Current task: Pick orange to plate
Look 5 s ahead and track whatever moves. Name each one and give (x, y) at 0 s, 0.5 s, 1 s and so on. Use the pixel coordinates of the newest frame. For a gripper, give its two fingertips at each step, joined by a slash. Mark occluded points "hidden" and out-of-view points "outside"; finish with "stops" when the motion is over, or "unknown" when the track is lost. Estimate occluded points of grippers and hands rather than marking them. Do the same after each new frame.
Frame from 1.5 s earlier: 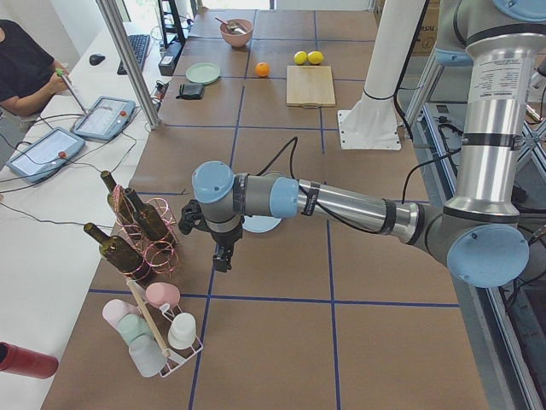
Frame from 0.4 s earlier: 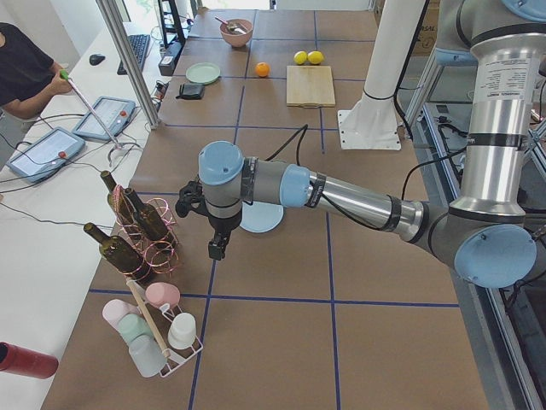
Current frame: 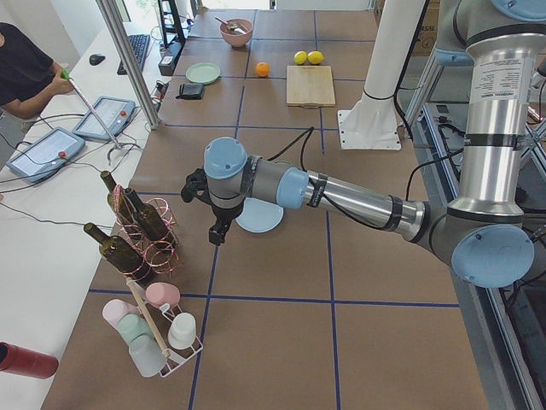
light blue plate: (259, 214) (259, 214) (259, 214) (259, 214) (258, 214) (259, 210) (261, 199) (269, 143) (273, 122) stops
robot's left gripper: (221, 240)/(236, 214) (234, 229)/(243, 205) (243, 232)/(249, 210) (252, 244)/(257, 224) (256, 241)/(260, 227) (258, 239)/(261, 228) (257, 208)/(258, 207) (259, 149)/(259, 149) (271, 137)/(271, 136) (273, 139)/(273, 138) (272, 130)/(273, 119)
robot's right gripper: (273, 5)/outside (273, 6)/outside (273, 6)/outside (273, 6)/(271, 0) (273, 7)/(271, 1) (273, 7)/(271, 1) (272, 7)/(271, 1) (272, 7)/(270, 3) (272, 8)/(270, 4) (272, 10)/(270, 6) (270, 21)/(268, 17)

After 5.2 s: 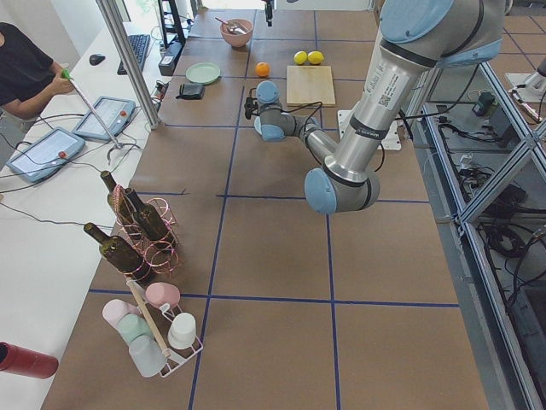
robot's left gripper: (272, 129)/(273, 112) (272, 130)/(273, 110) (271, 131)/(273, 113) (271, 132)/(272, 113) (271, 132)/(273, 113) (271, 132)/(273, 113) (271, 129)/(272, 110) (268, 127)/(270, 106) (261, 140)/(265, 119) stops
robot's right gripper: (268, 31)/(267, 27) (263, 54)/(264, 47) (264, 64)/(265, 56) (262, 70)/(262, 62) (260, 72)/(261, 63) (261, 74)/(262, 65) (260, 75)/(261, 68) (258, 92)/(260, 86) (263, 113)/(266, 108) (268, 121)/(271, 116) (269, 122)/(272, 116)

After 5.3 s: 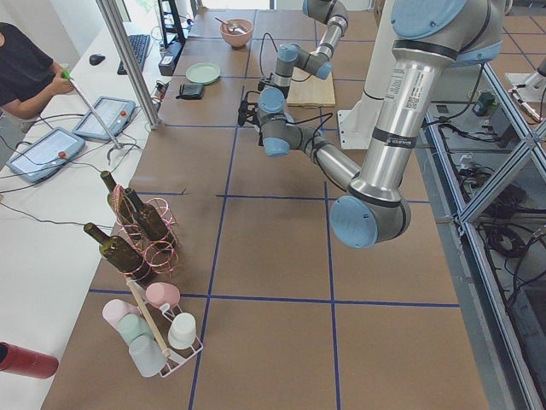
robot's left gripper: (261, 140)/(265, 120) (261, 141)/(265, 120) (250, 167)/(258, 148) (231, 204)/(244, 185) (218, 231)/(233, 209) (211, 232)/(225, 207) (222, 241)/(235, 216) (226, 248)/(238, 222) (240, 253)/(250, 225) (243, 264)/(254, 235) (244, 269)/(256, 240)
robot's right gripper: (271, 124)/(274, 117) (272, 115)/(275, 108) (262, 71)/(266, 67) (254, 38)/(255, 33) (253, 23)/(252, 18) (257, 12)/(255, 7) (261, 10)/(259, 4) stops

